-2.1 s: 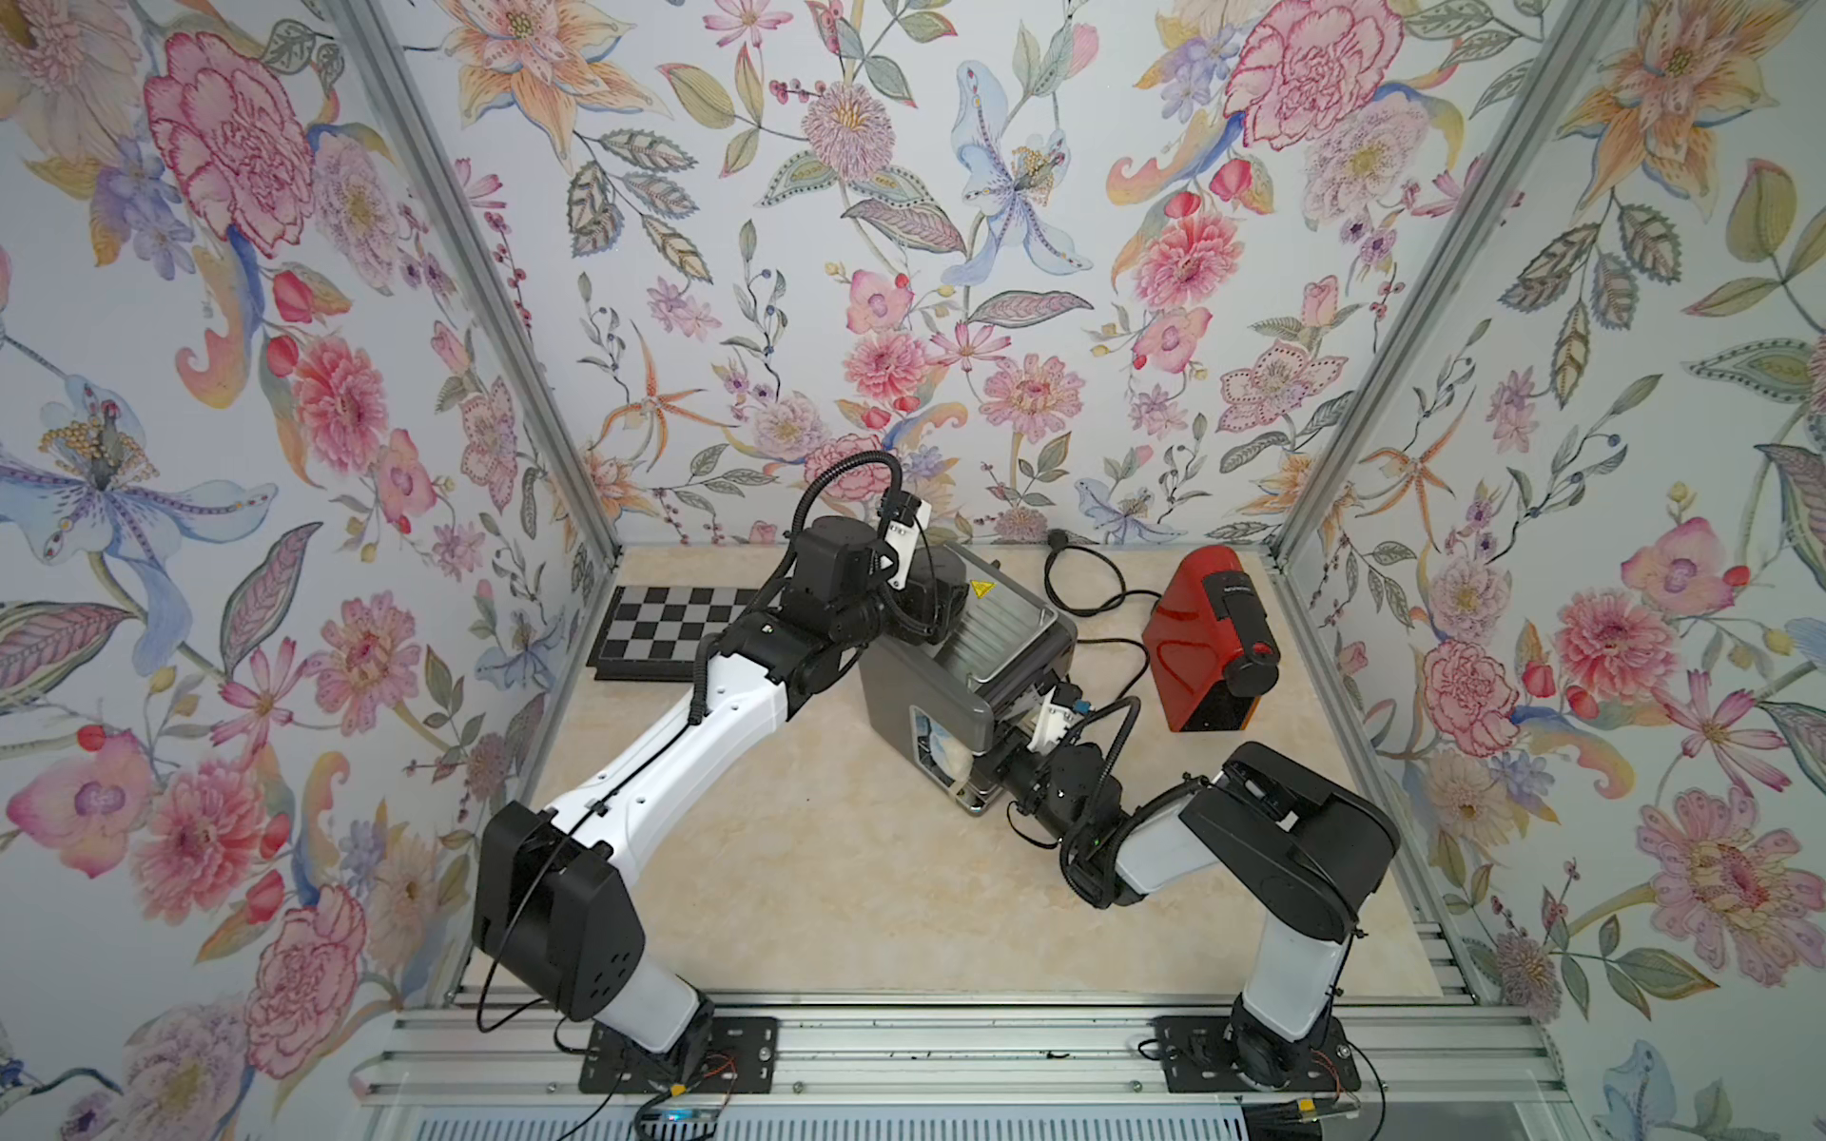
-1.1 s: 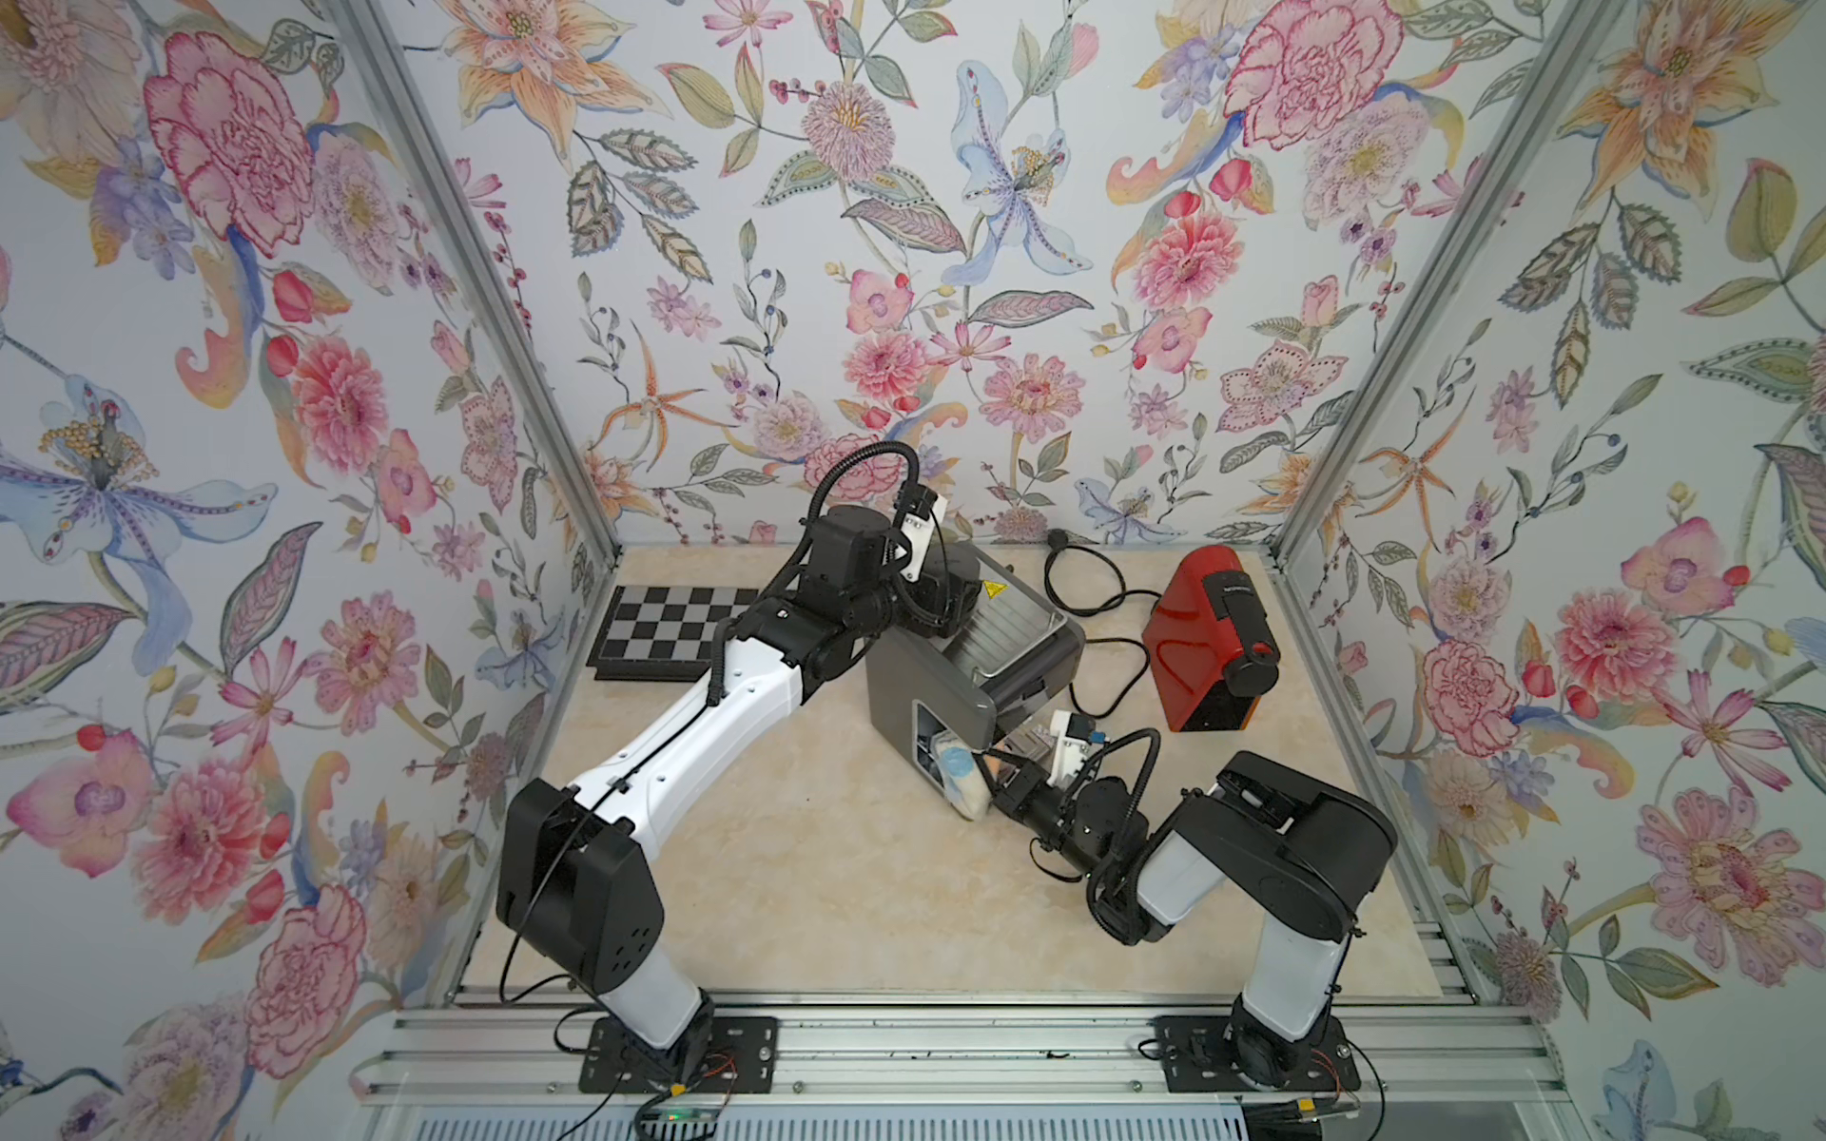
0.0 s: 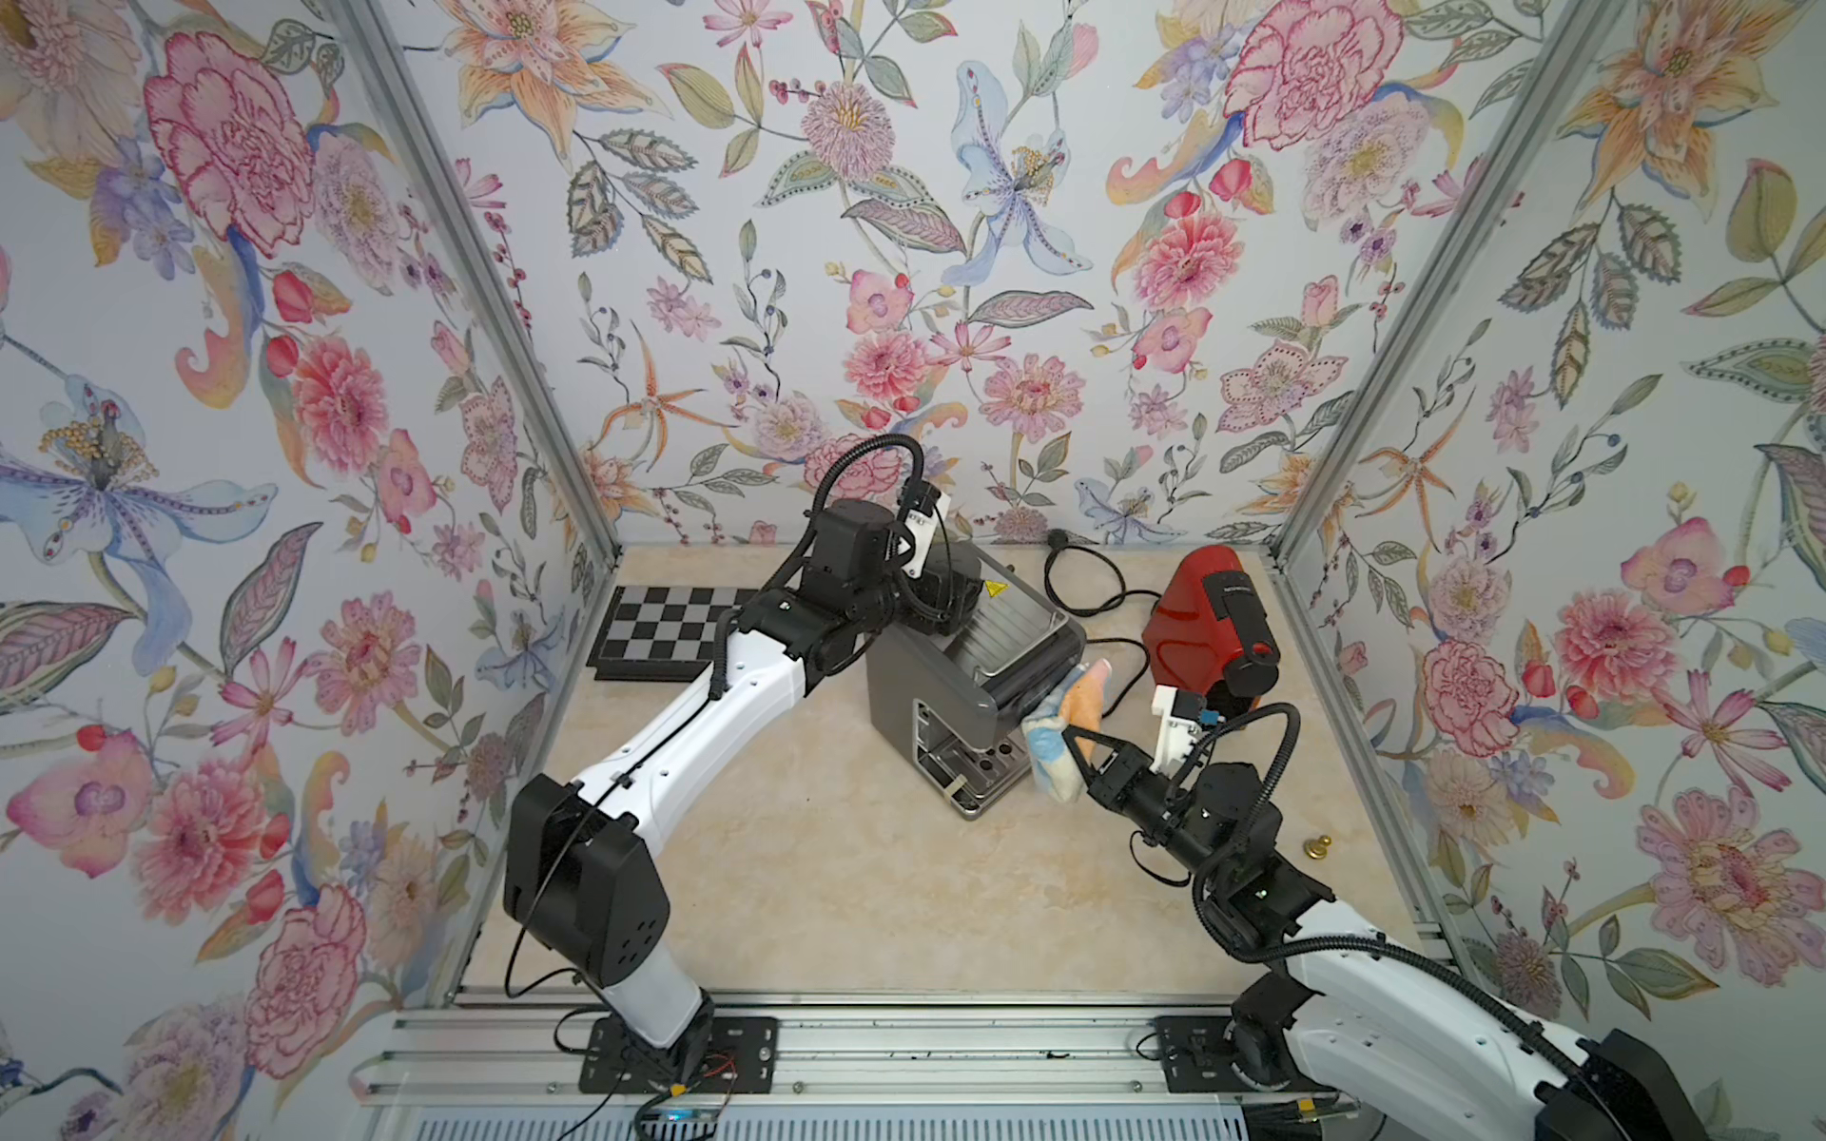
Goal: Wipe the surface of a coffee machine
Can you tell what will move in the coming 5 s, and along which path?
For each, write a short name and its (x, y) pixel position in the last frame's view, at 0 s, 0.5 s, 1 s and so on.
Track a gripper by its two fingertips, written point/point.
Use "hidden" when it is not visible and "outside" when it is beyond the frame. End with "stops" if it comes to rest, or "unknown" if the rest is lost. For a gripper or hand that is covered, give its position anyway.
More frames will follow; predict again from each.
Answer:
pastel multicoloured cloth: (1064, 730) (1054, 693) (1064, 649) (1076, 634) (1084, 628) (1074, 644) (1060, 663) (1032, 693) (1019, 712) stops
robot's left gripper: (931, 567)/(982, 586) (917, 562)/(971, 576) (909, 565)/(968, 574) (907, 565)/(967, 571) (915, 564)/(974, 573) (918, 562)/(985, 576) (917, 465)/(957, 481) (954, 492)/(976, 503) (955, 502)/(971, 514) (964, 505)/(983, 518) (960, 520)/(976, 536)
robot's right gripper: (1068, 729)/(1071, 731) (1040, 692)/(1043, 694) (1053, 645)/(1055, 647) (1055, 615)/(1055, 618) (1065, 622)/(1068, 624) (1052, 656)/(1057, 655) (1066, 677)/(1071, 676) (1024, 725)/(1030, 723) stops

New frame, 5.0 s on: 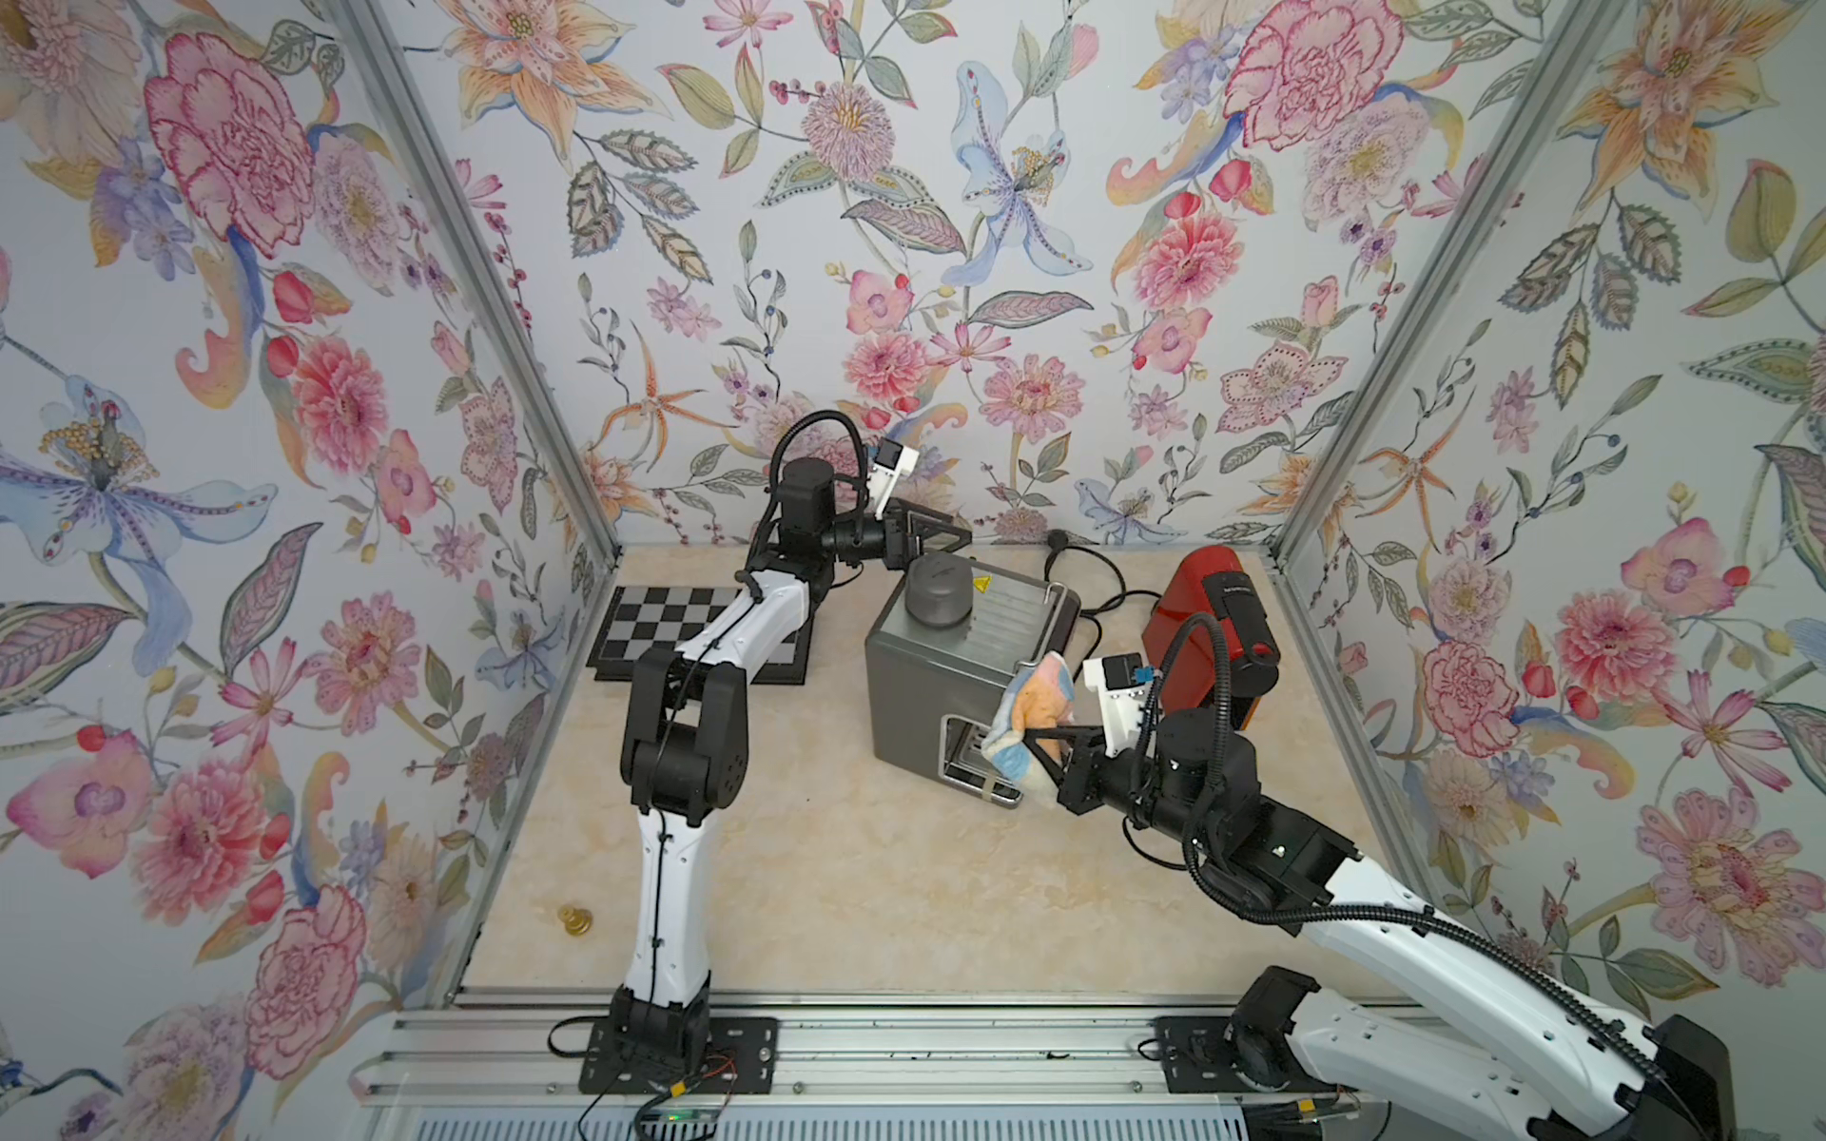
pastel multicoloured cloth: (1027, 719) (1056, 722) (1041, 745) (1032, 730) (1024, 725) (1010, 727) (967, 762) (928, 787) (902, 773) (883, 774) (883, 794)
robot's left gripper: (957, 523)/(973, 539) (926, 558)/(942, 564) (879, 525)/(928, 534) (891, 513)/(953, 539) (921, 553)/(981, 583) (929, 583)/(977, 610) stops
robot's right gripper: (1027, 732)/(1032, 731) (1053, 729)/(1057, 728) (1048, 760)/(1052, 758) (1027, 745)/(1033, 742) (1021, 746)/(1027, 743) (1010, 745)/(1016, 742) (920, 745)/(926, 741) (935, 800)/(941, 795) (907, 743)/(913, 738) (883, 795)/(888, 790) (882, 805)/(887, 800)

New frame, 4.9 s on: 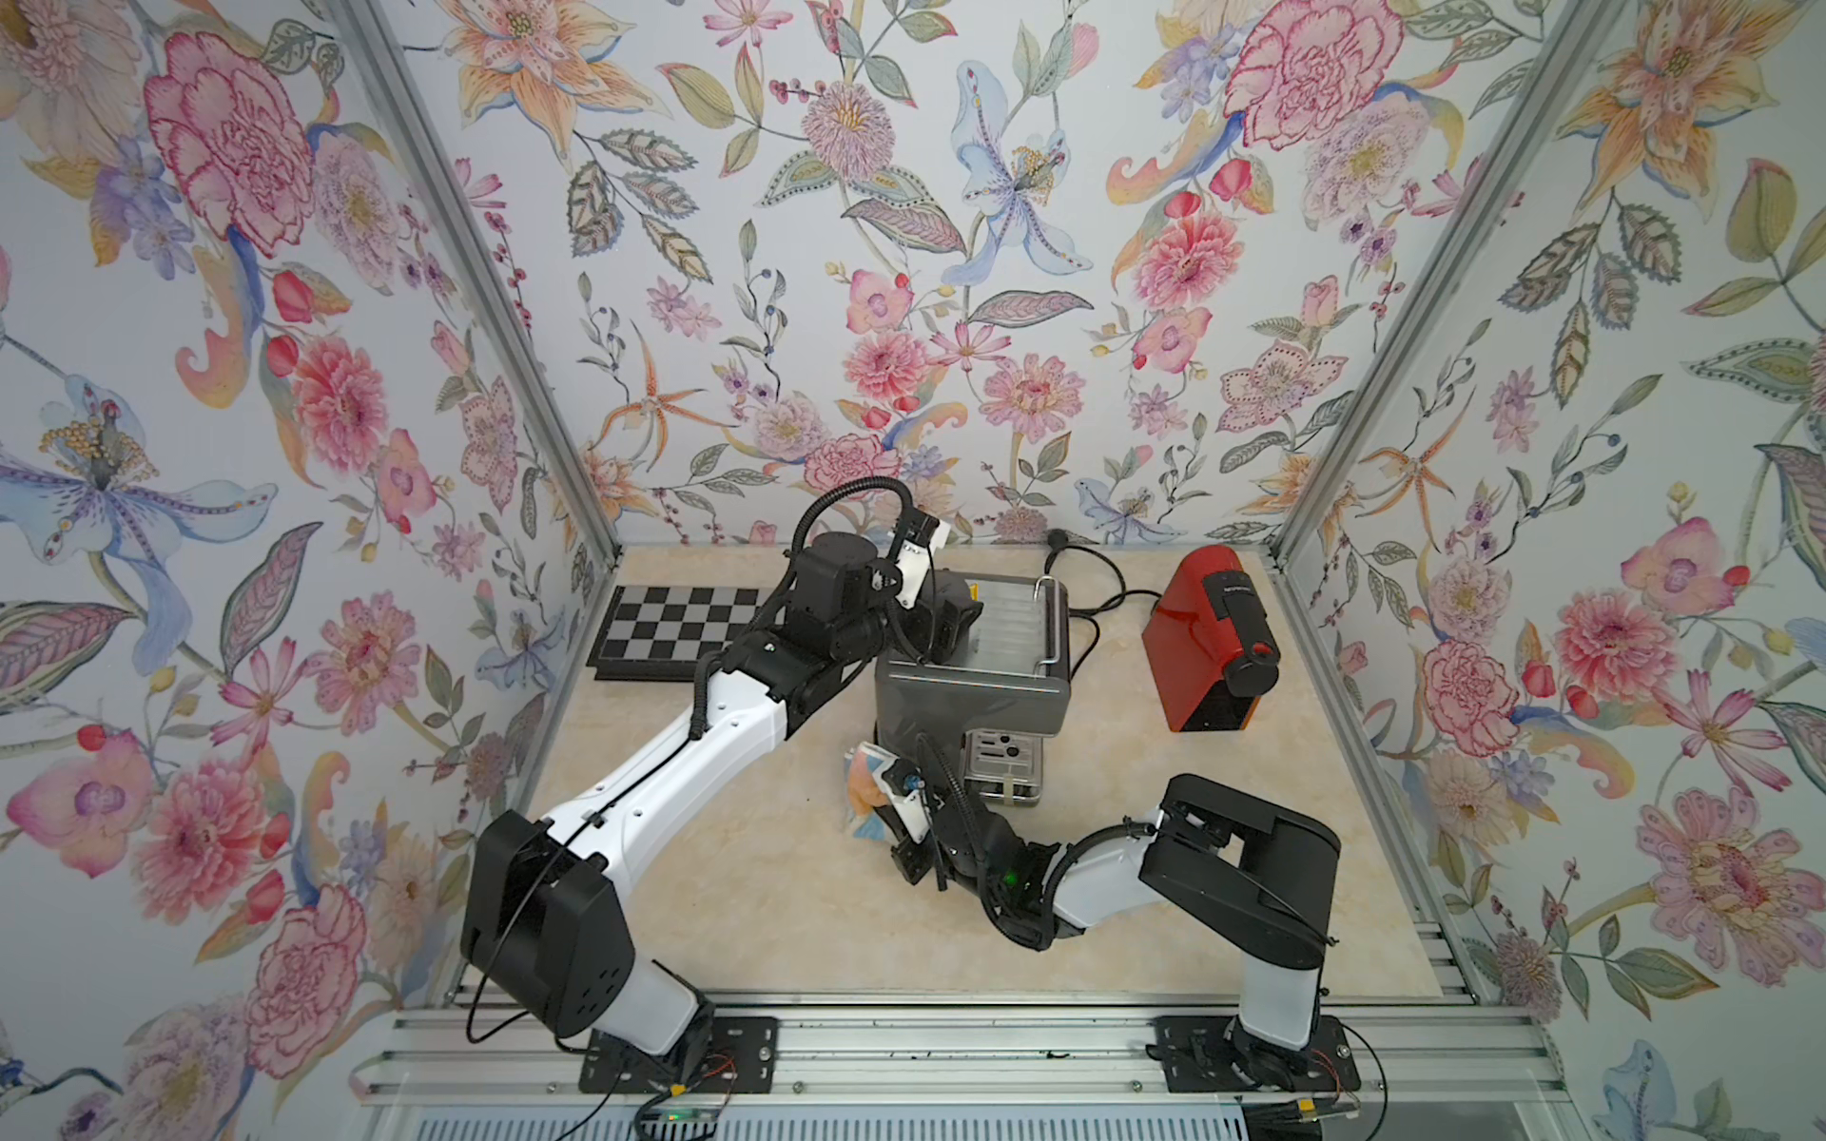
pastel multicoloured cloth: (873, 793) (949, 799) (968, 801) (920, 799) (963, 801) (964, 796) (996, 717) (1013, 719) (996, 740) (930, 720) (975, 691)
robot's left gripper: (934, 582)/(982, 610) (941, 577)/(988, 605) (942, 577)/(988, 605) (942, 577)/(988, 605) (942, 575)/(988, 603) (943, 575)/(989, 602) (944, 575)/(989, 602) (944, 575)/(990, 602) (946, 573)/(992, 600) (945, 574)/(991, 601) (916, 539)/(977, 579)
robot's right gripper: (876, 804)/(881, 799) (964, 808)/(970, 804) (988, 825)/(994, 820) (896, 811)/(901, 805) (985, 816)/(991, 812) (973, 812)/(979, 807) (950, 726)/(957, 720) (1040, 724)/(1047, 720) (1005, 749)/(1011, 745) (929, 737)/(936, 732) (972, 706)/(977, 702)

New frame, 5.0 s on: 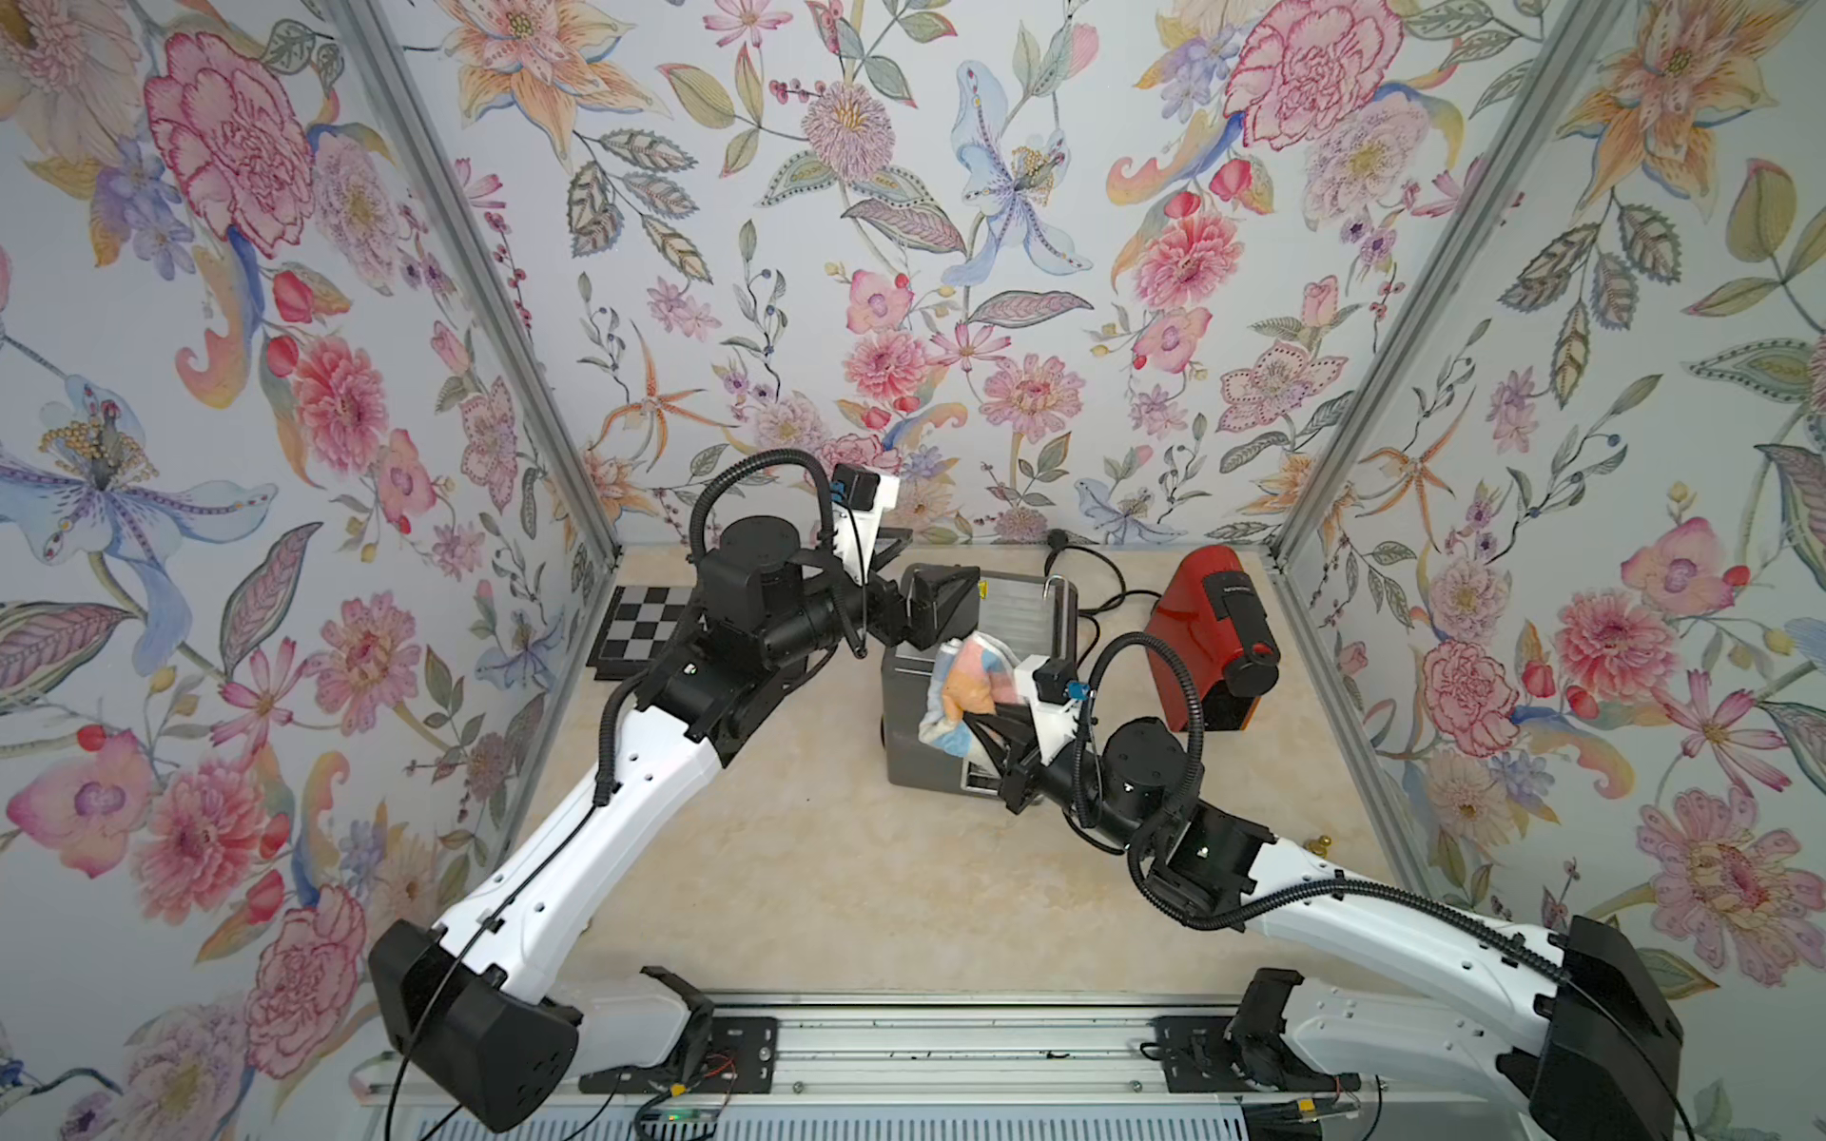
grey coffee machine: (976, 682) (976, 682) (976, 682) (976, 682) (976, 682) (976, 682) (986, 678) (1007, 680) stops
pastel multicoloured cloth: (973, 693) (999, 662) (932, 622) (866, 582) (814, 556) (816, 586) (824, 612) (878, 638) (902, 649) (907, 670) (908, 701)
robot's left gripper: (916, 539)/(979, 574) (953, 620)/(987, 674) (980, 653)/(994, 689) (933, 628)/(938, 633) (792, 546)/(800, 547) (807, 585)/(814, 586) (822, 595)/(829, 596) (872, 634)/(878, 636) (914, 635)/(917, 637) (917, 672)/(921, 671) (918, 652)/(922, 652)
robot's right gripper: (966, 711)/(972, 707) (995, 676)/(998, 672) (978, 696)/(980, 691) (977, 684)/(995, 654) (901, 620)/(961, 575) (903, 609)/(965, 568) (915, 609)/(964, 578) (957, 605)/(993, 572) (952, 631)/(989, 593) stops

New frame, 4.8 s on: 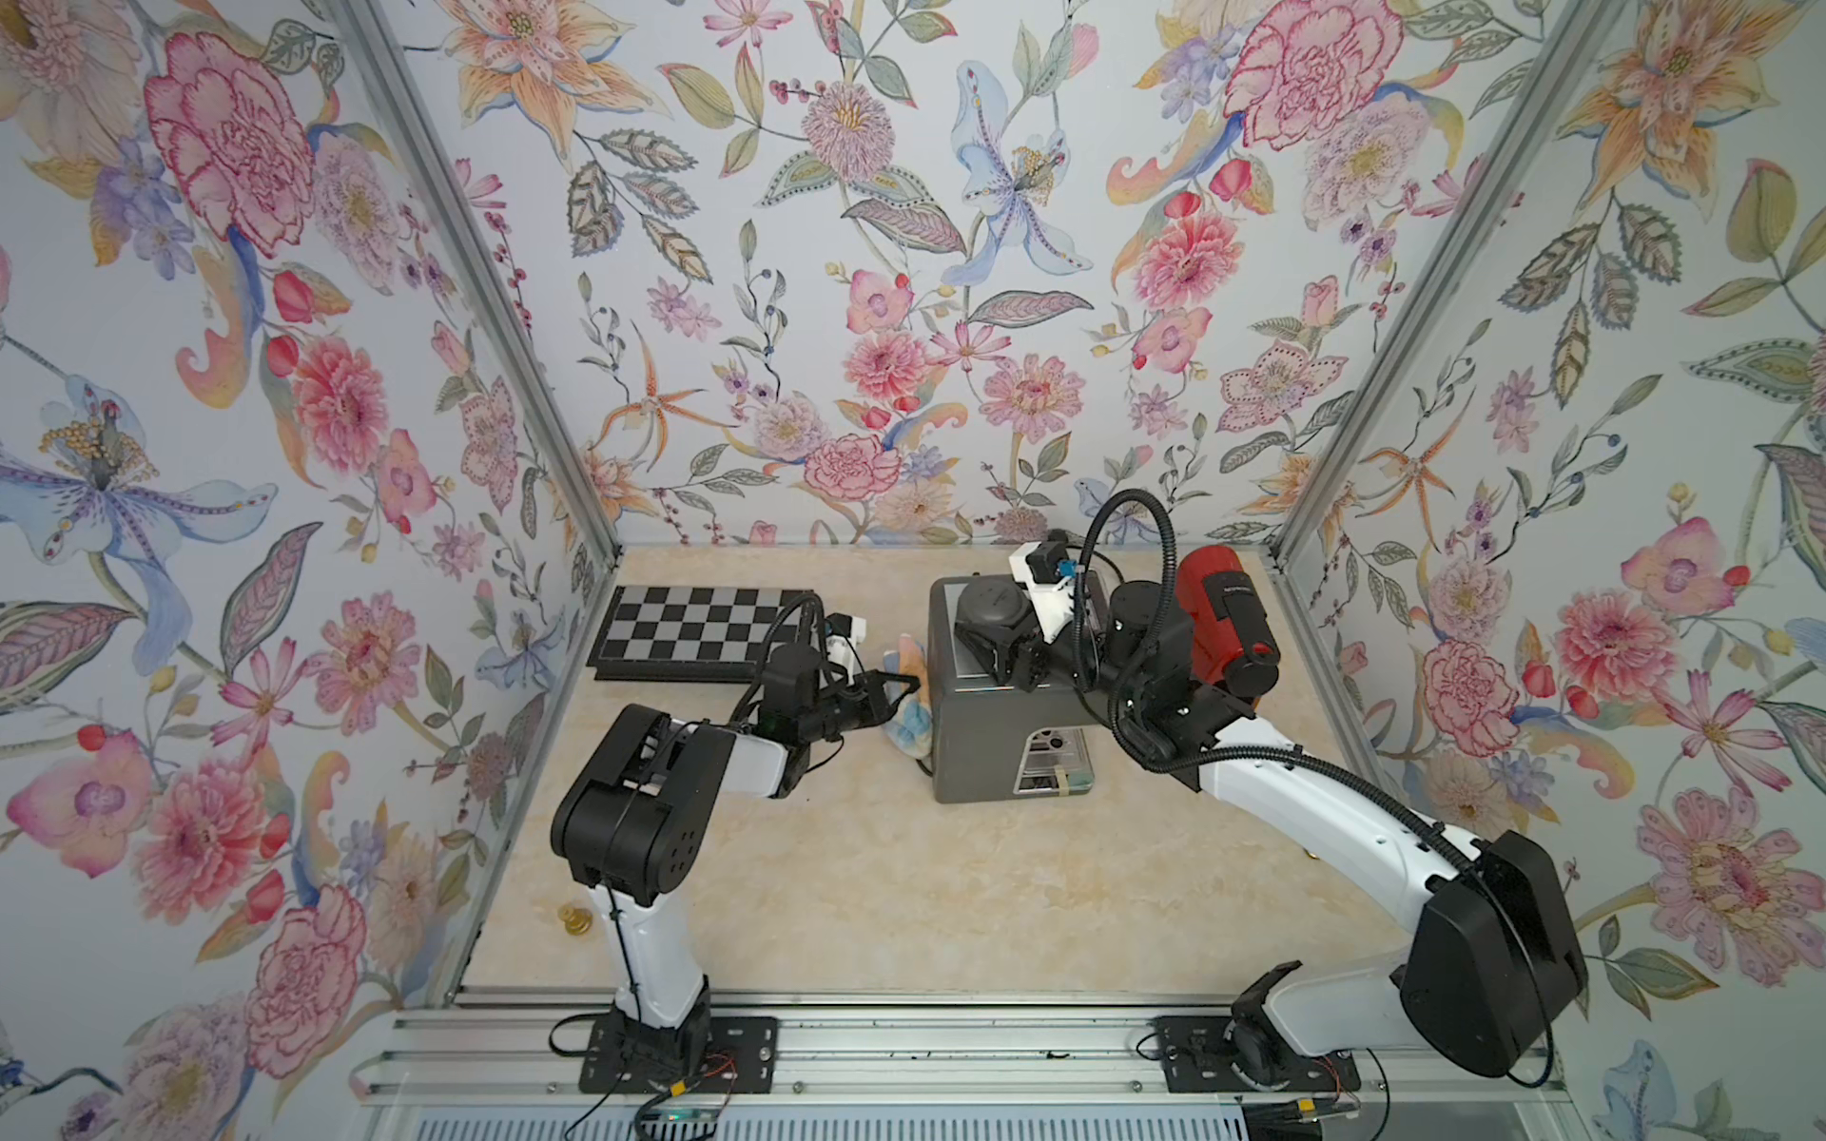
pastel multicoloured cloth: (907, 696) (910, 708) (913, 721) (916, 733) (917, 720) (919, 707) (929, 609) (924, 567) (935, 619) (990, 719) (1000, 763)
robot's left gripper: (916, 684)/(920, 683) (935, 584)/(939, 586) (930, 670)/(934, 672) (922, 726)/(925, 726) (924, 749)/(927, 748) (929, 689)/(932, 687) (946, 600)/(949, 599) (934, 551)/(939, 552) (945, 621)/(952, 624) (999, 756)/(1006, 761) (1015, 769)/(1022, 773)
robot's right gripper: (956, 626)/(996, 590) (952, 630)/(992, 592) (952, 630)/(992, 592) (953, 630)/(992, 592) (953, 629)/(992, 592) (960, 620)/(1003, 587) (963, 616)/(1007, 585) (965, 611)/(1009, 584) (1087, 531)/(1137, 513) (1128, 507)/(1154, 522) (1088, 495)/(1086, 515)

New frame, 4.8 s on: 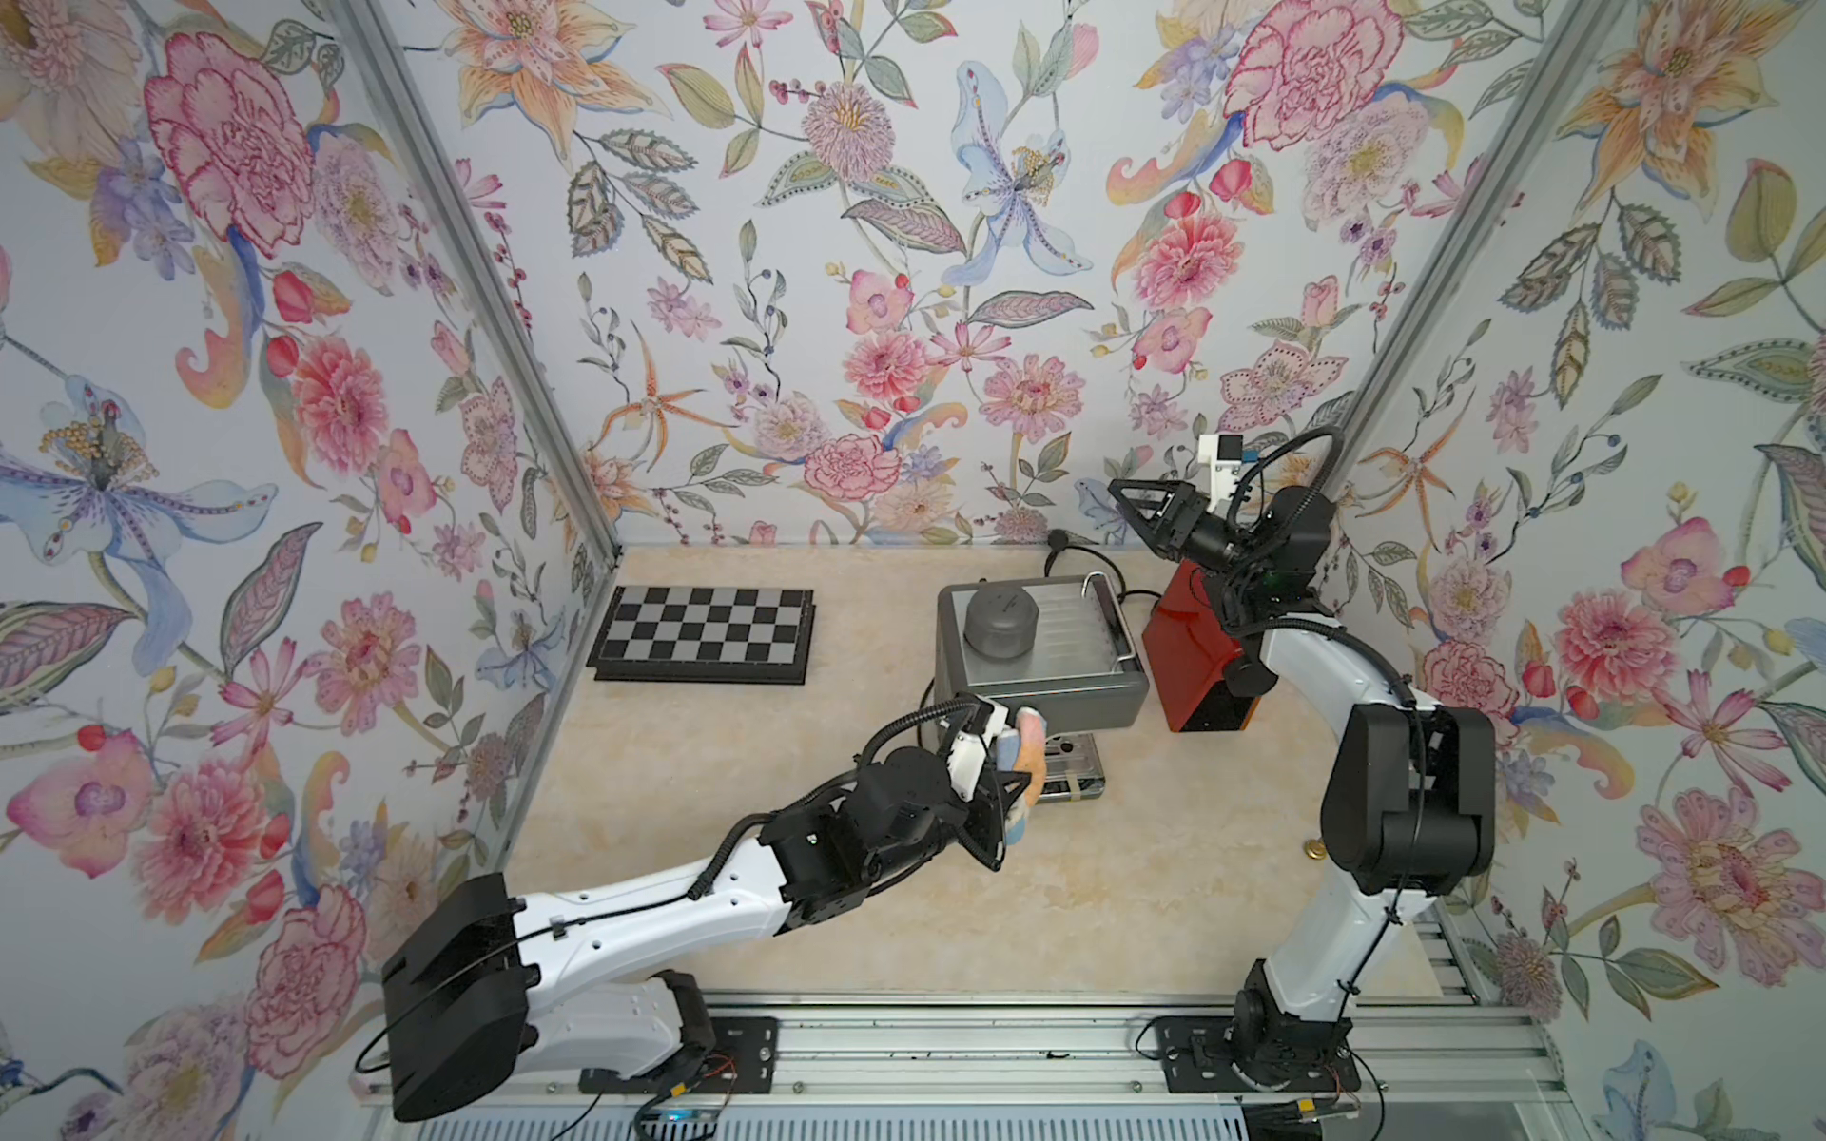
grey coffee machine: (1036, 690) (1013, 679) (991, 667) (966, 658) (936, 653) (916, 650) (916, 657) (916, 659) (916, 659) (916, 643) (900, 605)
pastel multicoloured cloth: (1019, 773) (979, 752) (939, 730) (913, 716) hidden hidden (825, 633) (833, 688) (851, 733) (864, 726) (875, 685)
robot's left gripper: (1021, 774)/(1028, 778) (989, 761)/(997, 764) (938, 723)/(945, 725) (868, 690)/(874, 690) (837, 659)/(844, 659) (835, 612)/(842, 611) (831, 627)/(837, 627) (830, 684)/(836, 684) (845, 715)/(851, 715) (867, 692)/(873, 691) (869, 656)/(875, 654)
robot's right gripper: (1112, 484)/(1118, 503) (1062, 522)/(1059, 541) (1055, 553)/(1058, 567) (1001, 576)/(1008, 583) (983, 582)/(992, 588) (971, 600)/(982, 610) (982, 617)/(995, 627) (1003, 668)/(1036, 681) (963, 695)/(1000, 704) (937, 685)/(972, 691) (921, 642)/(954, 650)

